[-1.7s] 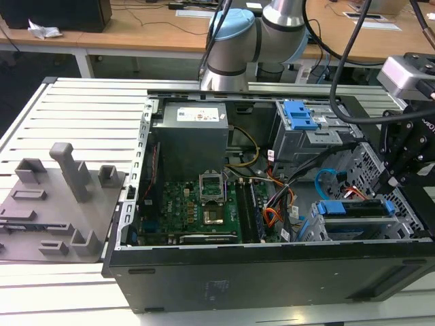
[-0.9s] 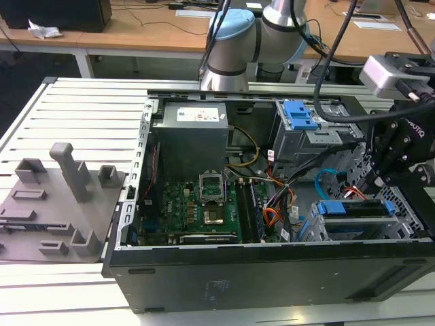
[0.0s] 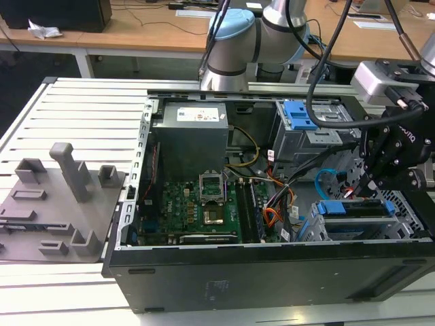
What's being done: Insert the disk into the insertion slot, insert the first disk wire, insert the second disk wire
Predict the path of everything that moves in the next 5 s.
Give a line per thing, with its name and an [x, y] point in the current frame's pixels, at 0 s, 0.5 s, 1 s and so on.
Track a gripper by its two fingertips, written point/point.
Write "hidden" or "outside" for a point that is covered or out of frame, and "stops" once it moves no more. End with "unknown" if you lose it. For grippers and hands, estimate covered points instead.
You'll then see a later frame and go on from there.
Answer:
gripper: [363, 190]/[364, 190] [363, 190]/[364, 190] [363, 190]/[363, 190] [361, 186]/[366, 195] [361, 183]/[369, 198] [365, 181]/[373, 195] [365, 177]/[373, 191] [363, 172]/[372, 186] [362, 169]/[370, 182] [360, 165]/[368, 178] [360, 165]/[368, 177]

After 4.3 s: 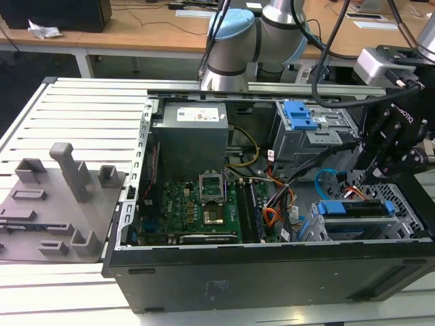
gripper: [361, 167]/[369, 180] [360, 165]/[368, 177] [357, 165]/[365, 177] [357, 161]/[366, 174] [358, 161]/[366, 174] [355, 161]/[364, 174] [349, 161]/[357, 174] [341, 162]/[350, 175] [337, 162]/[345, 175] [334, 165]/[342, 178] [335, 169]/[339, 176]

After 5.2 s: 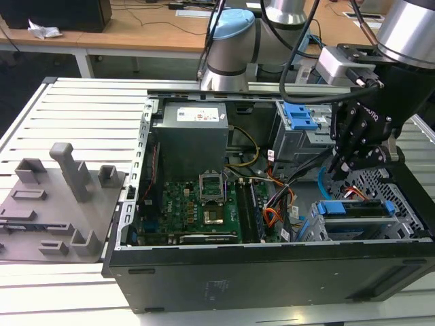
blue SATA data cable with black connector: [328, 180] [328, 180] [328, 182] [329, 184] [329, 185] [330, 185] [331, 185] [333, 185] stops
gripper: [336, 171]/[338, 174] [337, 172]/[338, 175] [339, 177]/[341, 180] [342, 182]/[344, 185] [343, 184]/[345, 188] [343, 184]/[344, 188] [342, 184]/[343, 187] [343, 184]/[345, 187] [347, 184]/[348, 187] stops

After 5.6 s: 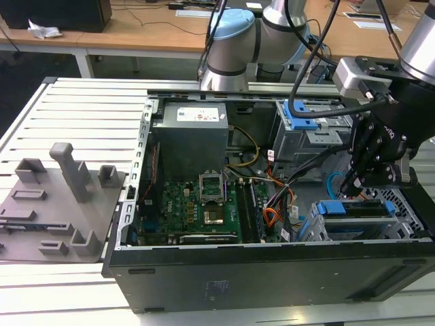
gripper: [350, 186]/[351, 189] [350, 186]/[351, 189] [349, 187]/[351, 190] [353, 188]/[355, 191] [356, 192]/[357, 195] [358, 194]/[359, 197] stops

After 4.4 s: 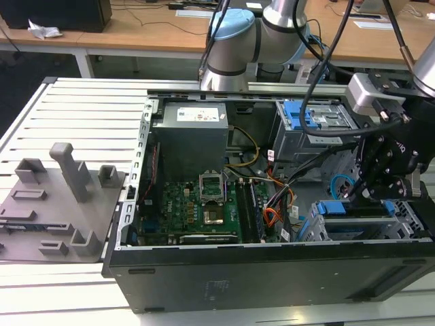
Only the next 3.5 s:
gripper: [358, 194]/[359, 198] [358, 195]/[360, 199] [358, 197]/[359, 201] [358, 198]/[359, 201] [358, 194]/[361, 202] [363, 188]/[366, 195] [364, 189]/[364, 190] [356, 189]/[356, 189]

